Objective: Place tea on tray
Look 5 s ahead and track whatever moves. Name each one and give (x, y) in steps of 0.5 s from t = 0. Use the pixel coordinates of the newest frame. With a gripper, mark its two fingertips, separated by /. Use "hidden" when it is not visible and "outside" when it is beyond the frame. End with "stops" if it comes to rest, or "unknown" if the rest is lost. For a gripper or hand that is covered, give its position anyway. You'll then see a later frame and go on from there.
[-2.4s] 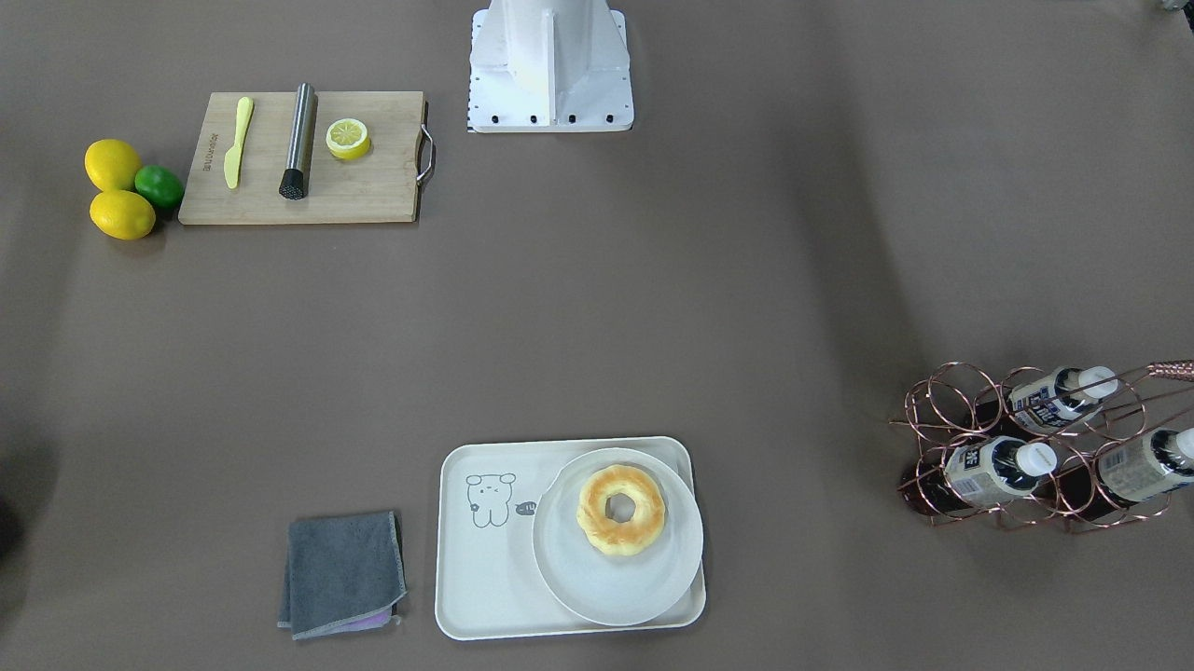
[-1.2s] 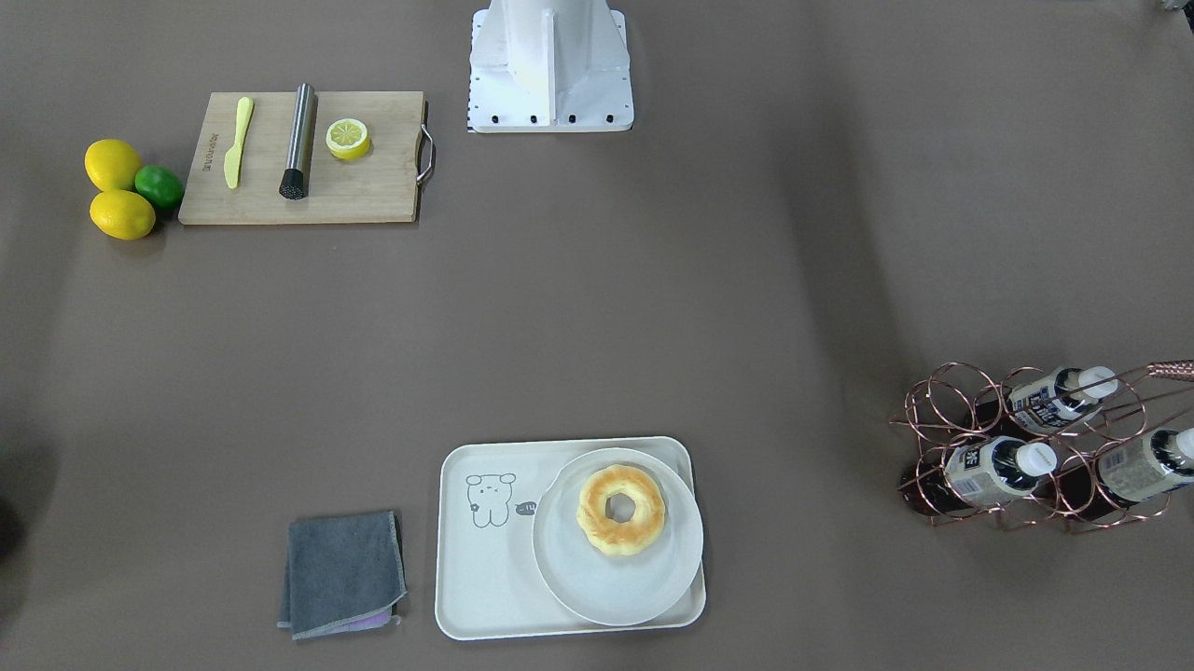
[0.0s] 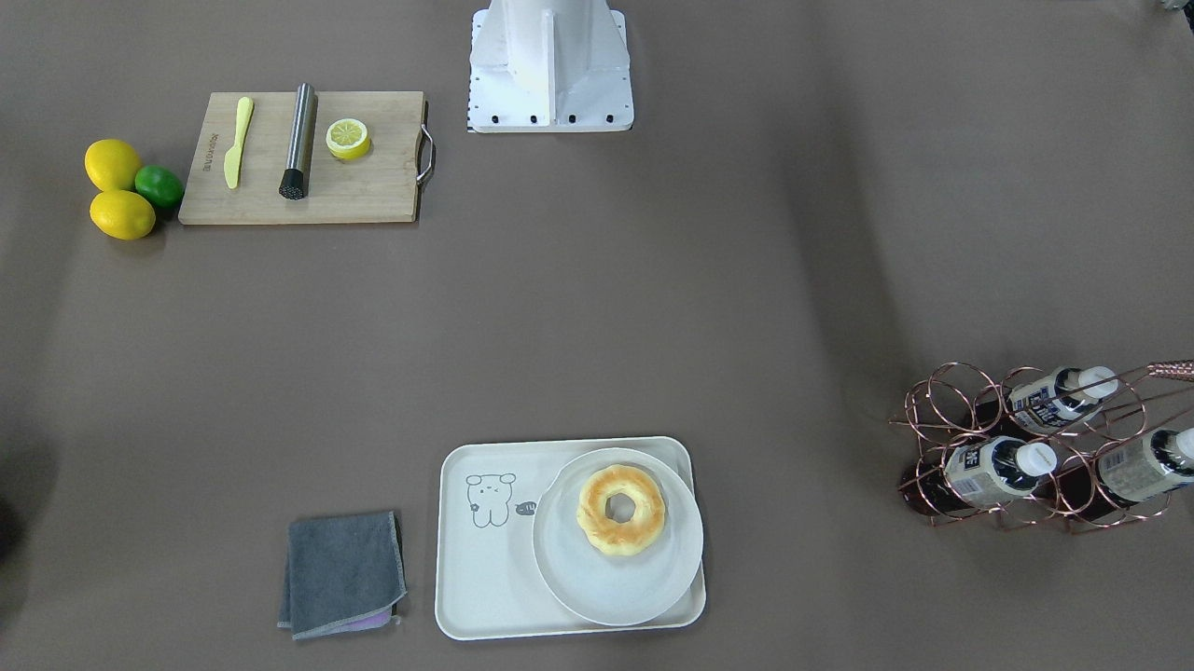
robot's left gripper: outside outside outside outside outside outside/(1140, 197) (1099, 252)/(1030, 245) (1077, 309)/(1006, 305) (1119, 330)/(1042, 325) (1124, 363)/(1042, 357) (1117, 381)/(1041, 373)

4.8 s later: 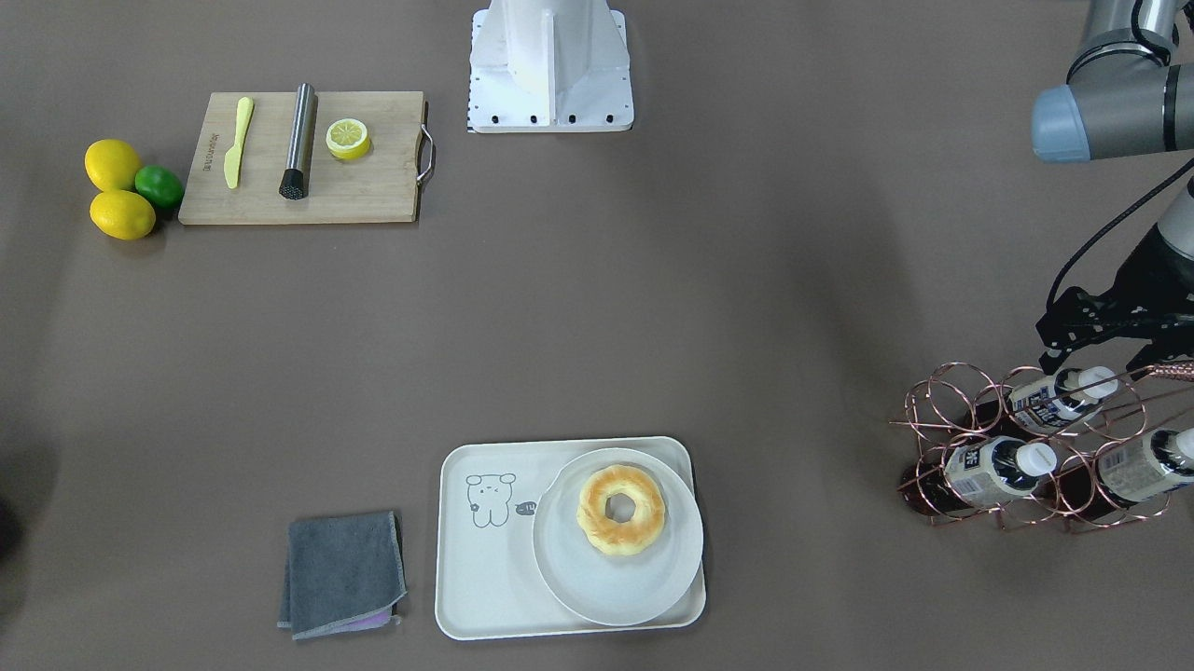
tea bottle with white cap: (1045, 401) (1045, 401) (1052, 401) (1063, 391) (1077, 365) (1091, 338) (999, 297) (860, 248) (754, 230) (673, 234) (592, 239)
tea bottle with white cap: (1125, 473) (1125, 473) (1126, 476) (1126, 474) (1124, 464) (1122, 454) stops
robot's left gripper: (1121, 376)/(1041, 368) (1101, 385)/(1054, 381) (1110, 388)/(1079, 385) (1125, 379)/(1095, 375) (1149, 346)/(1117, 342) (1188, 311)/(1153, 308) (1121, 239)/(1087, 237) (928, 200)/(897, 199) (765, 172)/(733, 174) (640, 173)/(610, 175) (584, 195)/(556, 198)

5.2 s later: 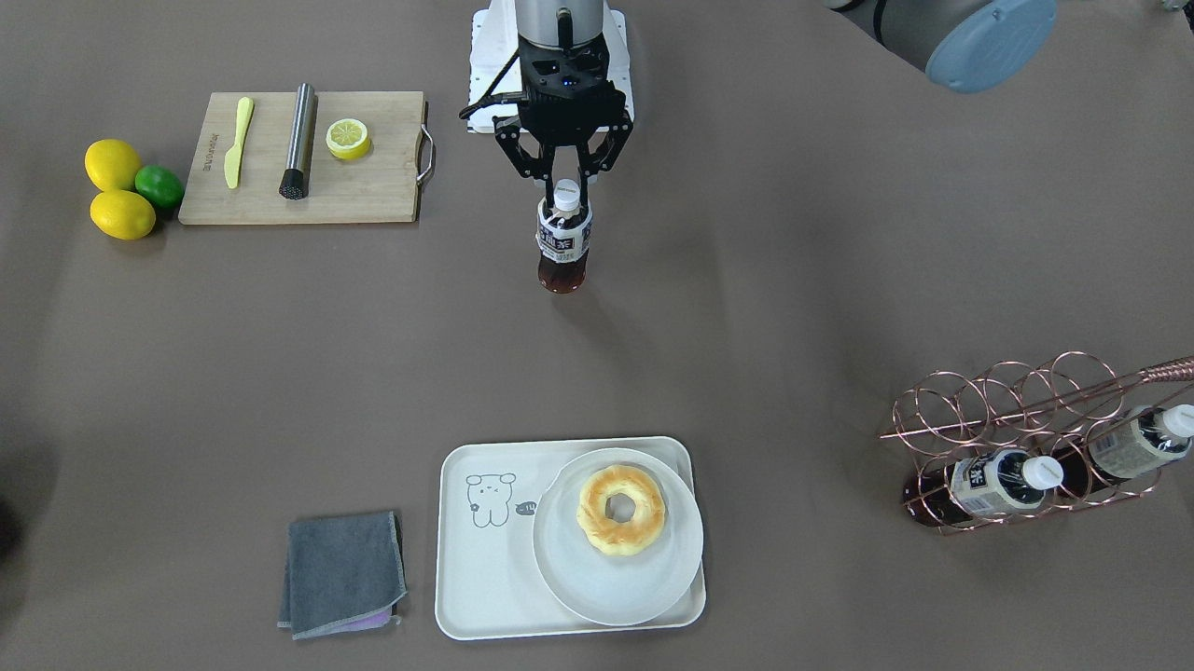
robot's left gripper: (583, 199)/(556, 201) (586, 210)/(560, 211) (606, 202)/(540, 204) (633, 178)/(555, 172) (772, 214)/(691, 197) (848, 275)/(766, 256) (901, 304)/(820, 287) (1021, 265)/(948, 252) (1169, 238)/(1098, 216) outside/(1160, 199) outside
robot's right gripper: outside outside outside outside outside outside outside outside outside outside (192, 232)/(110, 241)

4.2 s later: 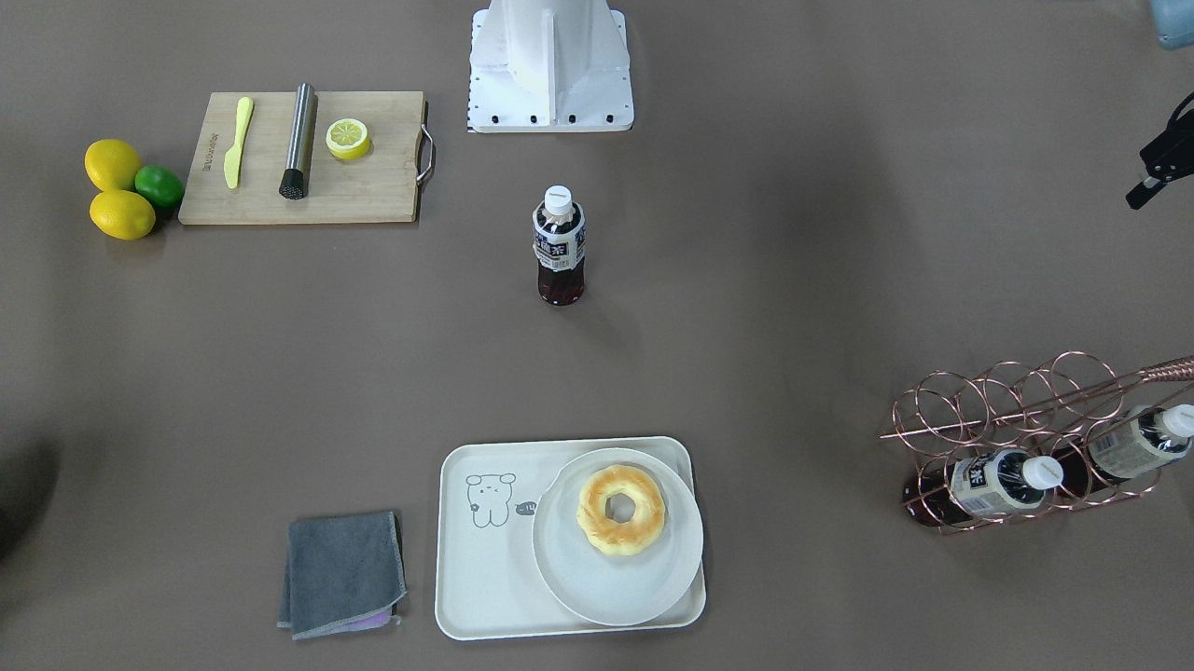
tea bottle with white cap: (560, 248) (560, 248) (560, 248) (560, 248) (560, 248) (560, 248) (560, 248) (560, 248) (560, 247) (562, 244) (546, 278)
robot's left gripper: outside/(1134, 205) outside/(1183, 193) outside outside outside outside outside stops
robot's right gripper: outside (67, 236)/outside (311, 224)/(232, 230) (474, 168)/(396, 171) (555, 148)/(478, 148) (583, 166)/(506, 166) (594, 191)/(521, 189) (587, 203)/(519, 200) (579, 214)/(525, 212) (571, 211)/(544, 210) (560, 237)/(531, 236)

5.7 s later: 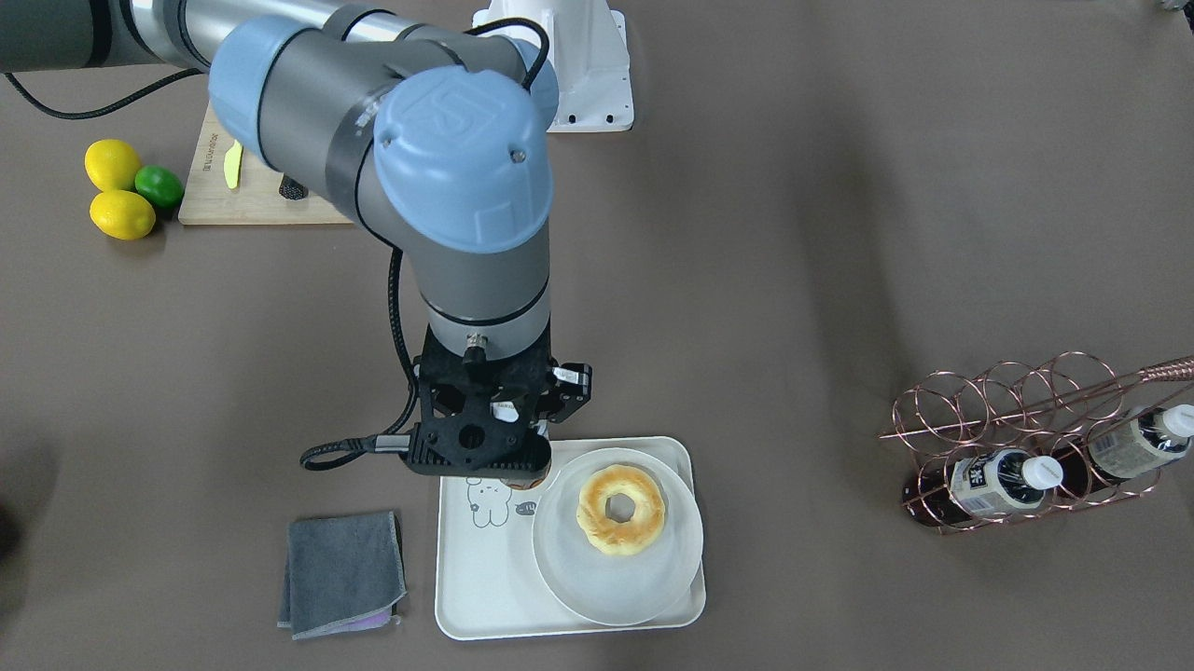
tea bottle with white cap: (517, 449) (497, 484) (478, 519) (469, 531) stops
robot's right gripper: (528, 425)/(493, 423) (502, 496)/(468, 495) (483, 519)/(449, 518) (474, 521)/(439, 521) (470, 525)/(437, 525) (502, 510)/(423, 512) (479, 450)/(379, 449) (278, 305)/(174, 300) (50, 196)/outside outside outside

